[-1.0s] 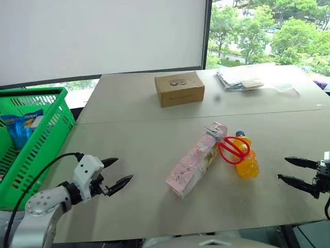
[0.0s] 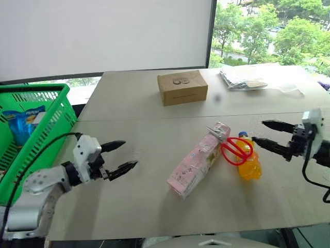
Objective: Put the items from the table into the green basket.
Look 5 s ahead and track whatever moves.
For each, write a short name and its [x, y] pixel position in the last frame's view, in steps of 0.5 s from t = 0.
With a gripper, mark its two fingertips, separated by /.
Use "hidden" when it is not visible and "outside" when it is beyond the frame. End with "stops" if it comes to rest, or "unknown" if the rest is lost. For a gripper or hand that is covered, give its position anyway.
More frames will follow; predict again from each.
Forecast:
red-handled scissors: [233, 147] [230, 145] [234, 133] [250, 109] [258, 98] [253, 98] [253, 98] [251, 98] [256, 99] [267, 102] [274, 106]
long pink package: [199, 160] [199, 160] [199, 160] [199, 160] [197, 160] [195, 159] [195, 159] [189, 144] [75, 64] [4, 73] hidden
orange soda bottle: [249, 157] [255, 158] [257, 158] [257, 158] [255, 156] [250, 153] [250, 153] [249, 152] [255, 156] [263, 160] [268, 164]
left gripper: [126, 142]/[138, 161] [139, 143]/[148, 170] [145, 137]/[153, 167] [145, 123]/[156, 151] [156, 127]/[167, 151] [175, 147]/[188, 166] [178, 159]/[186, 168] [173, 150]/[178, 151] [65, 81]/[78, 109] [22, 103]/[35, 119] [77, 95]/[101, 113]
right gripper: [261, 122]/[252, 138] [248, 133]/[241, 144] [246, 133]/[244, 137] [260, 108]/[261, 111] [269, 114]/[269, 123] [256, 148]/[253, 167] [267, 149]/[265, 172] [263, 132]/[262, 154] [227, 95]/[227, 116] [221, 97]/[221, 117] [234, 115]/[229, 131]

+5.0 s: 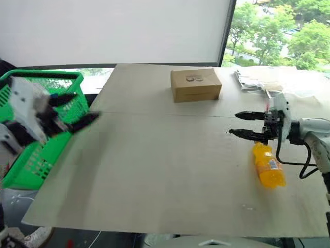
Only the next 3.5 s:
red-handled scissors: [274, 106] [265, 103] [254, 100] [253, 99] [251, 98] [250, 98] [252, 99] [255, 100]
long pink package: hidden [19, 132] [6, 141] [5, 142] [3, 143] [2, 144] [3, 140] [5, 137]
orange soda bottle: [268, 164] [260, 157] [259, 152] [230, 135] [200, 117] [177, 103] [84, 77] [1, 68]
left gripper: [77, 95]/[101, 113] [118, 124]/[131, 145] [129, 120]/[139, 144] [142, 112]/[154, 128] [155, 104]/[168, 111] [166, 97]/[180, 98] [77, 71]/[89, 72] [0, 60]/[9, 60]
right gripper: [234, 115]/[229, 131] [259, 141]/[241, 151] [265, 147]/[249, 159] [237, 132]/[219, 147] [210, 117]/[190, 134] [188, 103]/[166, 125] [183, 106]/[171, 131] [179, 106]/[176, 135]

